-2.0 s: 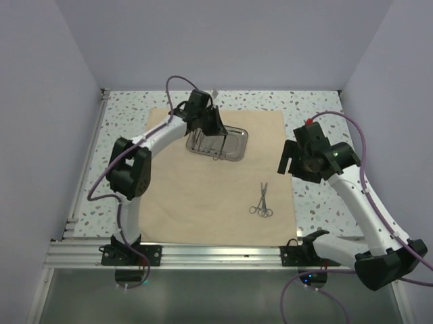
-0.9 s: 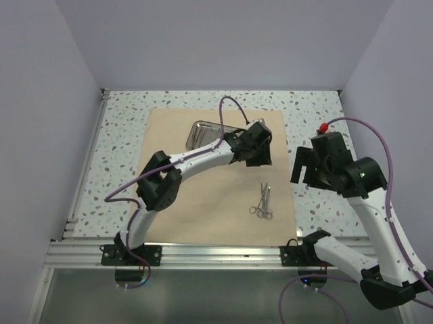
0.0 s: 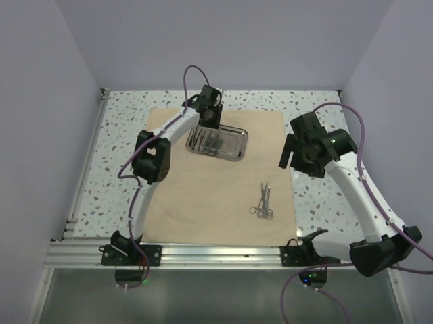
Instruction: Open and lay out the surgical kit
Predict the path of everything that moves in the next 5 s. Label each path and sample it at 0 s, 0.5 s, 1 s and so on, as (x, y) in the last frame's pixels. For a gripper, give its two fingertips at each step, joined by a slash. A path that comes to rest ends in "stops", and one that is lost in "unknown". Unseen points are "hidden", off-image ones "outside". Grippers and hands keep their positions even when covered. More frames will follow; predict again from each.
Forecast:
steel scalpel handle: (214, 140) (214, 140) (214, 140) (214, 140) (212, 139) (207, 137) (201, 133) (201, 165) (218, 192) (225, 199) (225, 199)
robot's left gripper: (211, 126)/(218, 127) (214, 128)/(220, 129) (216, 127)/(220, 128) (216, 128)/(218, 129) (217, 128)/(217, 128) (210, 126)/(210, 126) (208, 121)/(208, 121) (209, 158)/(209, 158) (220, 178)/(223, 177) (219, 138)/(226, 138) (214, 125)/(221, 126)
robot's right gripper: (285, 167)/(309, 173) (283, 166)/(306, 172) (283, 166)/(306, 171) (283, 164)/(306, 170) (282, 163)/(305, 169) (281, 164)/(304, 170) (281, 165)/(304, 171) (279, 170)/(301, 175) (282, 177)/(305, 182) (282, 178)/(305, 183) (286, 172)/(309, 178)

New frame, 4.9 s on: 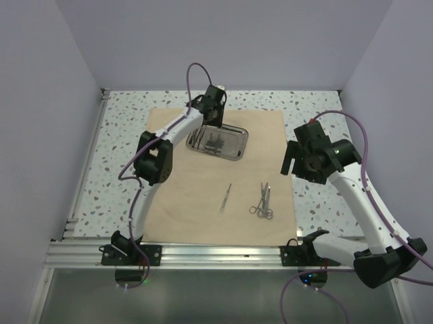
steel scalpel handle: (217, 140) (217, 140) (217, 140) (217, 140) (215, 141) (208, 137) (208, 148) (221, 192) stops
robot's left gripper: (212, 123)/(219, 124) (220, 126)/(227, 127) (220, 127)/(223, 128) (216, 128)/(218, 128) (221, 129)/(221, 129) (211, 125)/(211, 125) (209, 135)/(209, 135) (226, 174)/(226, 174) (222, 144)/(240, 145) (197, 126)/(209, 125) (201, 132)/(208, 132)
robot's right gripper: (286, 173)/(309, 179) (284, 170)/(308, 176) (285, 170)/(309, 176) (285, 169)/(308, 174) (285, 168)/(308, 174) (282, 168)/(305, 174) (281, 172)/(304, 178) (283, 181)/(306, 187) (286, 183)/(310, 188) (286, 173)/(309, 179) (283, 169)/(306, 175)

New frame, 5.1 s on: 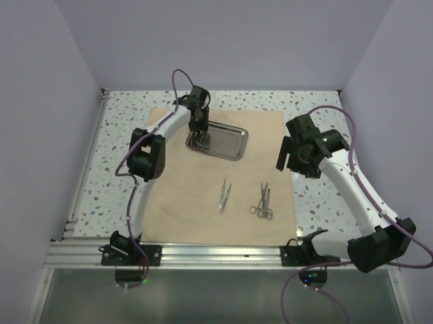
steel tweezers: (198, 138) (197, 138) (192, 162) (185, 202) stops
robot's left gripper: (200, 132)/(206, 132) (203, 132)/(203, 132) (200, 127)/(200, 127) (180, 189)/(190, 189) (194, 143)/(200, 143) (198, 126)/(202, 126) (197, 127)/(201, 127) (198, 127)/(202, 127) (203, 128)/(203, 128) (204, 126)/(204, 126) (192, 132)/(192, 132)
robot's right gripper: (283, 169)/(306, 175) (282, 168)/(304, 174) (279, 168)/(301, 174) (276, 171)/(298, 177) (277, 172)/(299, 178) (277, 171)/(299, 177) (277, 167)/(299, 172) (278, 166)/(301, 170) (278, 165)/(301, 169) (277, 164)/(299, 169) (273, 168)/(294, 172)

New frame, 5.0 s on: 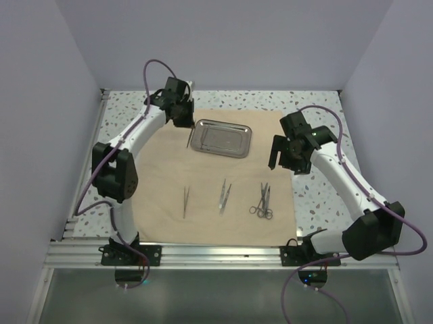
steel tweezers: (190, 136) (183, 195) stops
steel tweezers: (202, 136) (202, 136) (202, 136) (201, 136) (199, 137) (196, 136) (185, 166) (177, 200) stops
robot's left gripper: (194, 127)/(194, 127) (181, 181)/(188, 182) (188, 147)/(206, 148) (198, 127)/(210, 128) (204, 129)/(205, 129) (202, 128)/(202, 128) (181, 163)/(181, 163) (175, 167)/(189, 167) (204, 124)/(212, 124) stops

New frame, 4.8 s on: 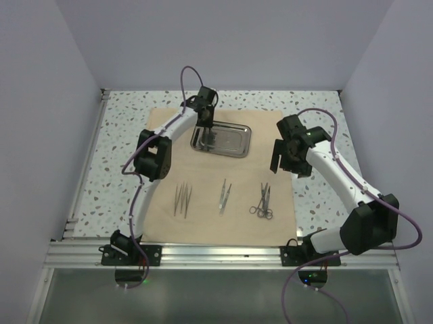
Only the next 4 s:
steel scalpel handle: (205, 136) (205, 136) (210, 140) (210, 135) (213, 148) (214, 184) (213, 194) (212, 198) (212, 198)
robot's left gripper: (206, 127)/(210, 127) (207, 125)/(207, 125) (216, 128)/(216, 128) (209, 117)/(209, 117) (211, 135)/(211, 135) (214, 166)/(214, 166) (220, 177)/(220, 177) (222, 182)/(222, 182) (215, 166)/(233, 166)
robot's right gripper: (277, 171)/(298, 176) (277, 171)/(299, 175) (276, 169)/(297, 174) (274, 172)/(295, 177) (274, 177)/(295, 183) (275, 180)/(296, 185) (281, 189)/(302, 194) stops

